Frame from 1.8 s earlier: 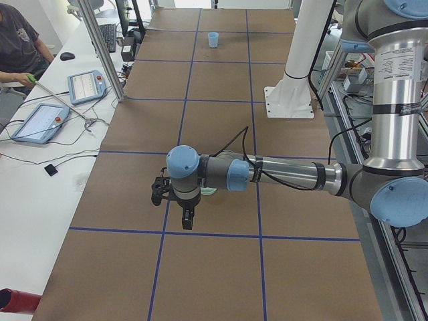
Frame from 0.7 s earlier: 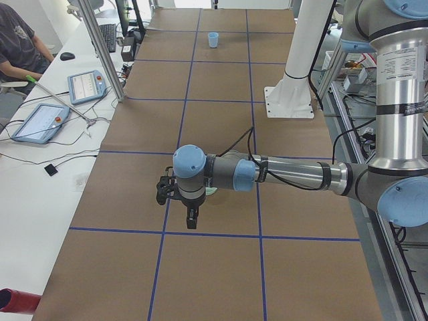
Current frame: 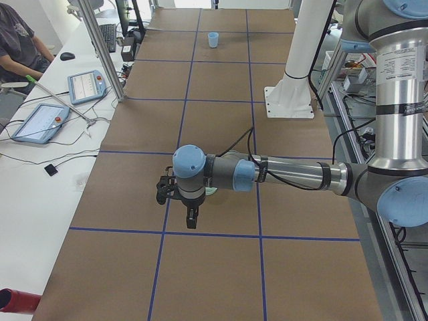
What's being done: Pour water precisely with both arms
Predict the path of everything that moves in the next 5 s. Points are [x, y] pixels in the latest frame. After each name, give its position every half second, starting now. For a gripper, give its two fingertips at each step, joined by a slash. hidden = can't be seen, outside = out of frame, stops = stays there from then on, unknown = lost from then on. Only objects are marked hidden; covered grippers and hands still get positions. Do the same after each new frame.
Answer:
light green bowl: [208, 187] [208, 187] [208, 187] [208, 187] [207, 187] [207, 187] hidden hidden hidden [208, 92] [208, 94]
robot's left gripper: [193, 224]/[196, 200] [196, 216]/[200, 194] [200, 206]/[204, 186] [203, 206]/[206, 187] [203, 202]/[206, 184] [203, 199]/[207, 184] [205, 194]/[206, 188] [199, 161]/[199, 161] [209, 112]/[208, 112] [210, 98]/[210, 98] [210, 100]/[210, 100]

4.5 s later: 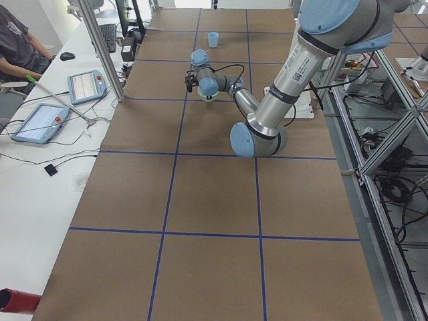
robot's left gripper: [210, 98]/[210, 98] [210, 100]/[210, 100] [209, 101]/[209, 101] [208, 102]/[208, 98] [206, 99]/[205, 87] stops
robot's right gripper: [216, 10]/[214, 5] [216, 10]/[214, 5] [216, 10]/[214, 5] [216, 10]/[214, 6] [216, 15]/[212, 11] [222, 20]/[216, 16] [223, 29]/[216, 25] [221, 35]/[215, 31] [217, 39]/[211, 34] [217, 41]/[210, 36] [216, 42]/[210, 38]

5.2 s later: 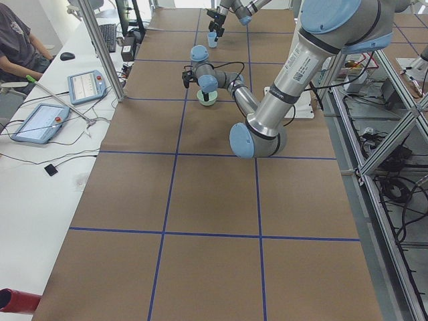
light blue cup: [212, 39] [212, 39] [211, 40] [210, 40] [209, 47] [207, 56] [206, 64] [207, 70] [208, 75] [207, 77] [205, 78]
robot's left gripper: [207, 100]/[205, 88] [207, 100]/[205, 88] [207, 100]/[205, 88] [206, 99]/[204, 87] [205, 99]/[203, 87] [202, 109]/[200, 96] [197, 125]/[197, 111] [195, 131]/[195, 117] [195, 133]/[195, 119] [196, 136]/[195, 122] [196, 139]/[196, 125]
robot's right gripper: [216, 42]/[210, 38] [216, 42]/[210, 38] [216, 42]/[210, 38] [214, 43]/[209, 39] [209, 45]/[204, 42] [207, 55]/[202, 51] [211, 69]/[206, 64] [215, 75]/[208, 69] [215, 81]/[208, 74] [213, 82]/[205, 76] [212, 82]/[202, 77]

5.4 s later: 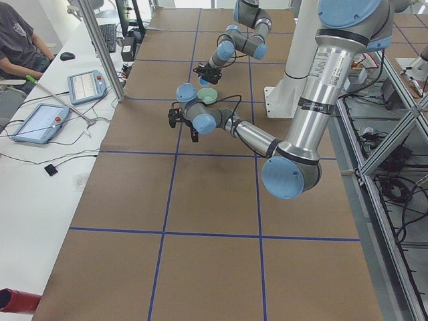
light blue cup: [204, 79] [204, 79] [203, 78] [202, 74] [201, 70] [200, 68] [199, 62] [200, 49] [202, 40] [205, 37] [207, 34]
robot's right gripper: [211, 81]/[201, 77] [209, 79]/[199, 77] [209, 78]/[199, 77] [207, 74]/[198, 76] [207, 71]/[198, 74] [207, 69]/[198, 71] [204, 67]/[194, 65] [206, 52]/[197, 47] [209, 41]/[202, 36] [212, 35]/[208, 30] [210, 36]/[209, 32]

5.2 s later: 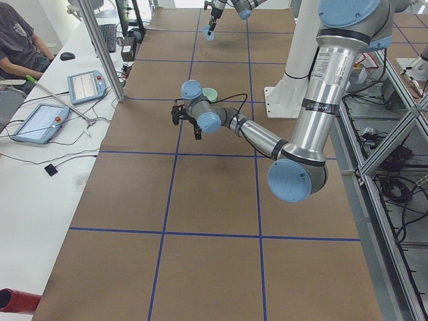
robot's left gripper: [199, 138]/[199, 124] [199, 138]/[198, 124] [199, 138]/[199, 123] [199, 138]/[199, 123] [199, 139]/[198, 124] [199, 139]/[199, 124] [199, 137]/[198, 123] [201, 122]/[200, 109] [203, 108]/[202, 97] [208, 108]/[207, 98] [209, 106]/[209, 103]
robot's right gripper: [209, 36]/[209, 32] [206, 34]/[206, 30] [207, 37]/[207, 33] [209, 41]/[209, 37] [209, 42]/[209, 38] [211, 40]/[211, 34] [211, 29]/[211, 24] [209, 15]/[208, 11] [206, 10]/[203, 5] [207, 6]/[203, 2] [208, 6]/[204, 2]

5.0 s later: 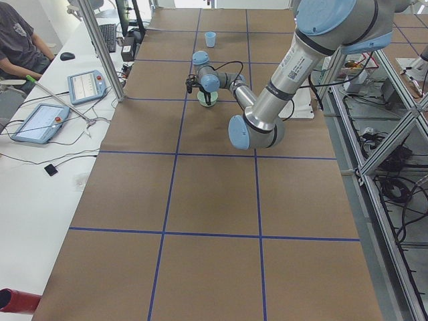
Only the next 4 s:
light green bowl: [207, 98] [205, 109] [203, 121] [201, 135] [200, 155] [199, 174] [199, 183] stops
robot's left gripper: [209, 106]/[209, 102] [208, 100]/[208, 99] [202, 109]/[202, 108] [200, 149]/[200, 149] [195, 179]/[196, 179] [196, 189]/[196, 189] [198, 192]/[198, 192] [197, 195]/[199, 180] [186, 181]/[188, 161]

